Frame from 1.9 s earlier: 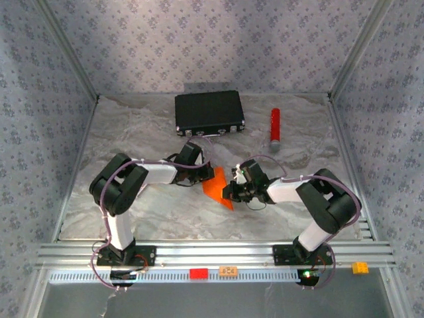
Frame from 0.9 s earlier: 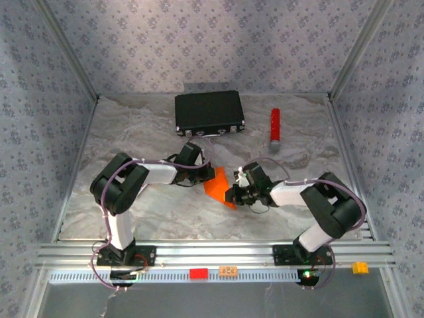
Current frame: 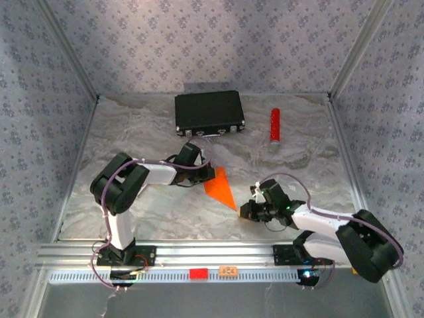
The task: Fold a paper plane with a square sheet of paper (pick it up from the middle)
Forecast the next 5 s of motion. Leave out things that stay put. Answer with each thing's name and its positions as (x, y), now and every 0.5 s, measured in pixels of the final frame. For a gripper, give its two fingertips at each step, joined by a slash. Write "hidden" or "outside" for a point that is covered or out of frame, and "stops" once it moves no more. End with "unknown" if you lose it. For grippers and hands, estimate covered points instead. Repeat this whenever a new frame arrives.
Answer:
robot's left gripper: (214, 176)/(214, 176) (214, 176)/(214, 176) (214, 176)/(214, 176) (215, 175)/(215, 175) (224, 186)/(224, 186) (217, 179)/(217, 179) (207, 170)/(207, 170) (203, 164)/(203, 164) (212, 173)/(213, 173) stops
robot's right gripper: (239, 213)/(239, 213) (228, 195)/(228, 196) (228, 199)/(229, 199) (228, 198)/(228, 198) (228, 198)/(229, 199) (228, 198)/(229, 199) (229, 198)/(229, 198) (229, 198)/(229, 198) (229, 198)/(230, 199) (229, 196)/(229, 196) (217, 187)/(218, 187)

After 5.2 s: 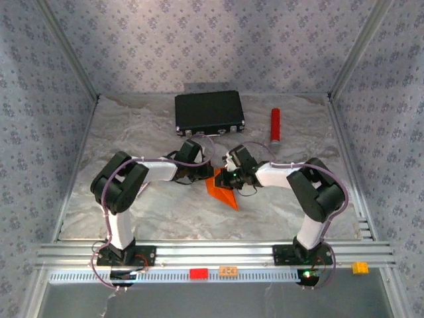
orange folded paper: (221, 188) (222, 188) (222, 188) (222, 188) (222, 188) (222, 188) (221, 188) (221, 187) (221, 187) (223, 182) (232, 167)
robot's left gripper: (213, 175)/(213, 175) (213, 175)/(213, 175) (213, 175)/(213, 175) (213, 175)/(213, 175) (213, 175)/(213, 175) (213, 175)/(213, 175) (213, 175)/(213, 175) (212, 175)/(212, 175) (212, 175)/(212, 175) (208, 167)/(214, 165) (195, 170)/(204, 168)
robot's right gripper: (215, 185)/(215, 185) (220, 194)/(220, 194) (233, 204)/(235, 204) (236, 204)/(242, 206) (237, 206)/(243, 209) (236, 208)/(242, 211) (233, 205)/(238, 208) (232, 201)/(237, 204) (234, 200)/(236, 201) (236, 198)/(237, 198) (244, 186)/(244, 186)

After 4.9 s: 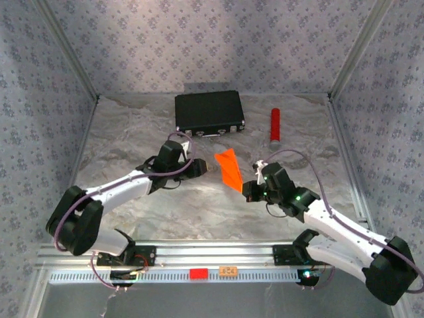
orange folded paper: (230, 169) (239, 161) (231, 178) (228, 186) stops
robot's left gripper: (199, 169)/(206, 167) (176, 167)/(187, 164) (163, 170)/(176, 165) (169, 172)/(182, 168) (177, 174)/(185, 171) (181, 173)/(186, 171) (189, 176)/(193, 174) (225, 180)/(226, 180) (224, 185)/(225, 185) stops
robot's right gripper: (242, 188)/(243, 188) (251, 184)/(252, 184) (230, 204)/(233, 201) (227, 193)/(232, 191) (229, 198)/(231, 198) (225, 196)/(227, 197) (226, 190)/(229, 193) (244, 186)/(249, 190) (242, 191)/(247, 194) (237, 187)/(243, 191) (240, 175)/(245, 179)

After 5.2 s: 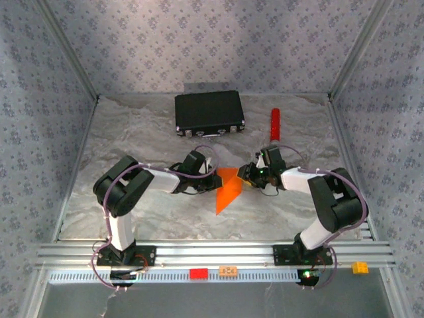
robot's left gripper: (222, 185)/(222, 185) (222, 185)/(222, 185) (222, 185)/(222, 185) (222, 185)/(222, 185) (222, 185)/(222, 185) (221, 184)/(221, 184) (220, 184)/(220, 184) (220, 184)/(220, 184) (221, 184)/(221, 184) (215, 180)/(220, 179) (222, 194)/(230, 198)
robot's right gripper: (238, 175)/(243, 179) (237, 177)/(241, 180) (236, 180)/(240, 183) (234, 178)/(238, 181) (234, 180)/(237, 183) (233, 180)/(237, 182) (233, 181)/(236, 183) (232, 181)/(235, 182) (232, 180)/(234, 181) (236, 180)/(237, 180) (238, 179)/(238, 180)

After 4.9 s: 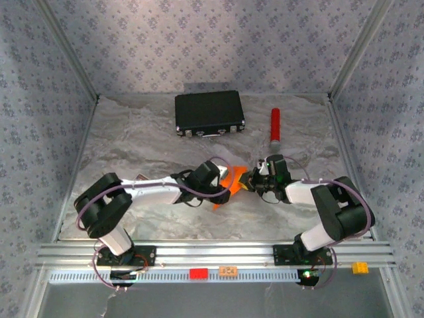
robot's right gripper: (238, 180)/(238, 181) (236, 179)/(237, 180) (236, 179)/(237, 180) (237, 179)/(237, 180) (237, 179)/(237, 179) (237, 179)/(237, 179) (237, 179)/(237, 179) (237, 178)/(238, 180) (248, 178)/(250, 181) (249, 180)/(251, 182) (249, 181)/(250, 183)

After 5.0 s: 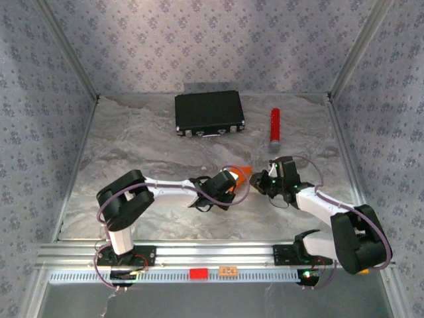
orange folded paper: (236, 182) (237, 182) (238, 183) (239, 183) (240, 184) (243, 184) stops
robot's left gripper: (228, 198)/(228, 198) (230, 198)/(230, 198) (230, 198)/(232, 199) (231, 199)/(233, 200) (232, 199)/(232, 199) (235, 199)/(235, 199) (238, 200)/(238, 200) stops
robot's right gripper: (249, 181)/(250, 183) (243, 183)/(244, 184) (239, 185)/(241, 186) (240, 186)/(241, 187) (240, 186)/(241, 187) (245, 183)/(246, 184) stops

